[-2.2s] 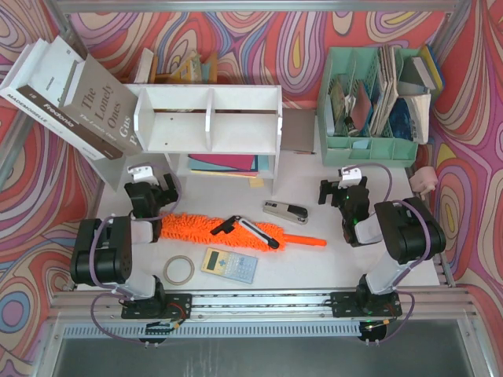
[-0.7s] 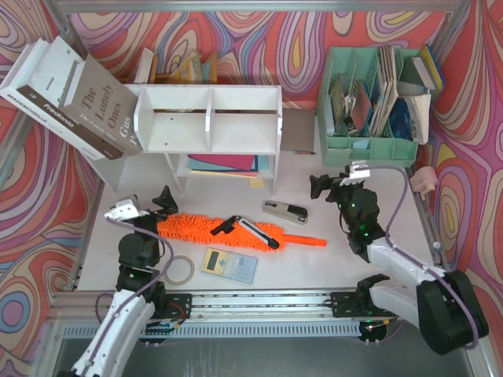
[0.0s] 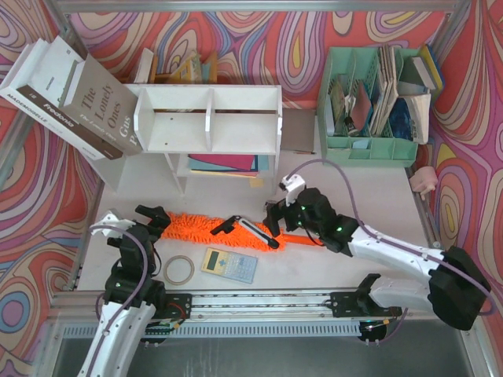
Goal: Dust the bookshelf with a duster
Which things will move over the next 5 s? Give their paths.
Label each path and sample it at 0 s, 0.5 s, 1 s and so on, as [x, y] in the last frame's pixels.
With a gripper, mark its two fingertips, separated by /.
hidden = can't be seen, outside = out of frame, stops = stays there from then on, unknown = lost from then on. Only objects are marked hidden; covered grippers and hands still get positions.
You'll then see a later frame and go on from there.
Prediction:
black and silver utility knife: [258, 232] [258, 232] [258, 232] [257, 233] [258, 232] [263, 229] [278, 226] hidden hidden [321, 206] [319, 205]
robot's left gripper: [142, 225]/[160, 207] [150, 226]/[171, 211] [153, 224]/[174, 210] [153, 224]/[175, 210] [153, 224]/[175, 210] [153, 224]/[175, 210] [154, 225]/[175, 212] stops
robot's right gripper: [264, 221]/[283, 208] [255, 233]/[267, 221] [249, 234]/[256, 226] [250, 236]/[256, 228] [251, 235]/[256, 229] [255, 230]/[260, 225] [271, 224]/[277, 220] [298, 214]/[306, 213] [321, 205]/[329, 205] [321, 206]/[328, 207] [317, 202]/[324, 203]

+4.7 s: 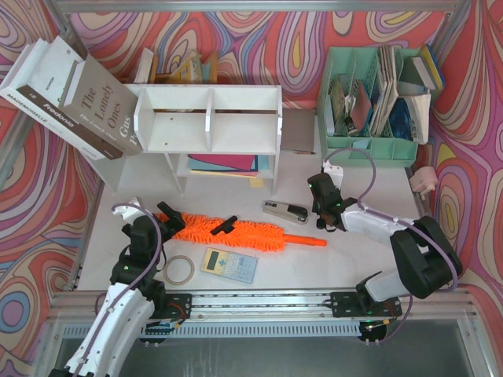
black and silver utility knife: [321, 206] [318, 204] [316, 204] [305, 217] [293, 231] hidden hidden hidden hidden hidden hidden
robot's right gripper: [318, 204]/[326, 204] [316, 202]/[323, 203] [312, 203]/[320, 204] [314, 202]/[321, 202] [287, 227]/[294, 224] [277, 241]/[283, 237] [270, 221]/[275, 216] [260, 221]/[272, 209] [235, 212]/[246, 210] [228, 224]/[240, 227] [225, 225]/[235, 229]

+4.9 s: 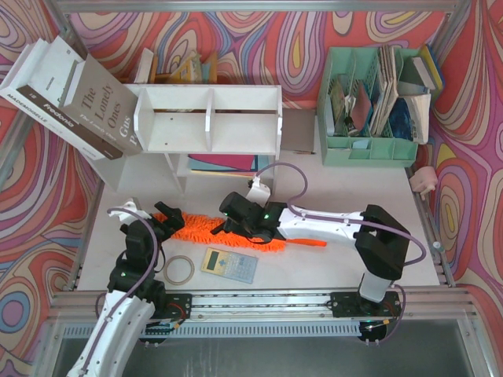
black T-shaped clip: [225, 225] [225, 225] [225, 225] [225, 226] [226, 226] [234, 221] [237, 212] [237, 209] stops
robot's left gripper: [157, 221]/[179, 209] [158, 221]/[179, 209] [158, 222]/[180, 209] [158, 221]/[180, 209] [158, 221]/[180, 209] [158, 221]/[180, 209] [158, 221]/[180, 209] [158, 227]/[178, 211] [156, 231]/[172, 211] [158, 235]/[174, 213] [161, 233]/[176, 211]
robot's right gripper: [226, 225]/[236, 229] [222, 225]/[231, 228] [220, 224]/[228, 227] [224, 227]/[230, 228] [226, 226]/[228, 227] [234, 217]/[237, 218] [238, 209]/[242, 211] [236, 215]/[250, 211] [229, 235]/[242, 217] [231, 240]/[242, 221] [235, 239]/[241, 228]

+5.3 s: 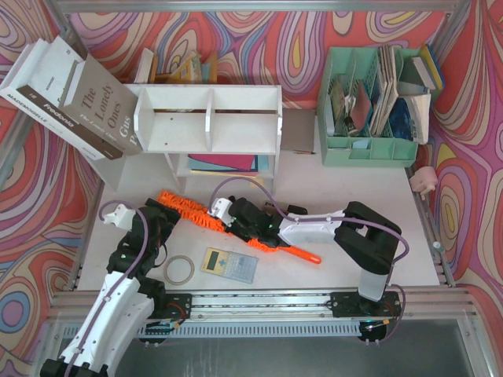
orange duster: [237, 229] [233, 236] [231, 233] [221, 233] [203, 229] [187, 229] [172, 227] [167, 226] [167, 225] [163, 224] [152, 210]
robot's left gripper: [162, 232]/[176, 210] [164, 229]/[176, 207] [171, 224]/[182, 203] [178, 213]/[181, 206] [166, 210]/[167, 207] [147, 209]/[148, 206] [133, 207]/[134, 203] [132, 205]/[133, 201] [133, 204]/[134, 200] [122, 217]/[125, 198] [94, 249]/[100, 222]
robot's right gripper: [234, 230]/[235, 227] [230, 233]/[230, 233] [226, 225]/[226, 224] [217, 229]/[217, 229] [211, 238]/[218, 218] [235, 245]/[243, 221] [247, 256]/[256, 231] [241, 257]/[248, 233] [241, 249]/[244, 241] [242, 245]/[243, 237] [240, 228]/[242, 220]

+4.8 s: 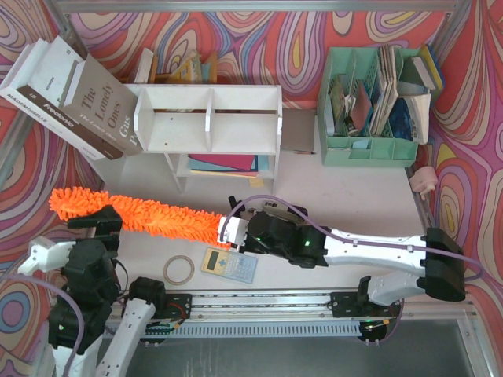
orange duster: [161, 220] [140, 196] [126, 177] [130, 162] [135, 164] [126, 151] [128, 156] [132, 163] [133, 166] [136, 171] [130, 161]
robot's left gripper: [103, 234]/[109, 206] [93, 253]/[102, 225] [115, 241]/[130, 217] [128, 234]/[146, 213] [120, 232]/[139, 213] stops
robot's right gripper: [240, 238]/[242, 230] [226, 209]/[228, 201] [213, 191]/[215, 183] [214, 181]/[216, 173] [220, 182]/[222, 174] [215, 175]/[218, 167] [214, 173]/[216, 165] [221, 185]/[223, 177] [211, 172]/[213, 165] [222, 192]/[224, 184] [216, 183]/[218, 175]

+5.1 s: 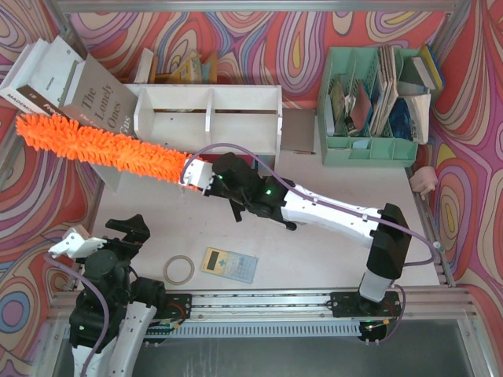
orange duster: [124, 153] [110, 147] [126, 171] [137, 158] [123, 142] [108, 121] [131, 118] [151, 96] [151, 100] [154, 100] [164, 90]
robot's right gripper: [214, 180]/[217, 172] [207, 177]/[210, 169] [215, 190]/[217, 182] [222, 185]/[225, 177] [215, 176]/[218, 168] [206, 166]/[211, 158] [229, 155]/[232, 147] [252, 126]/[256, 117] [251, 125]/[255, 116] [246, 128]/[249, 120] [255, 118]/[258, 109]

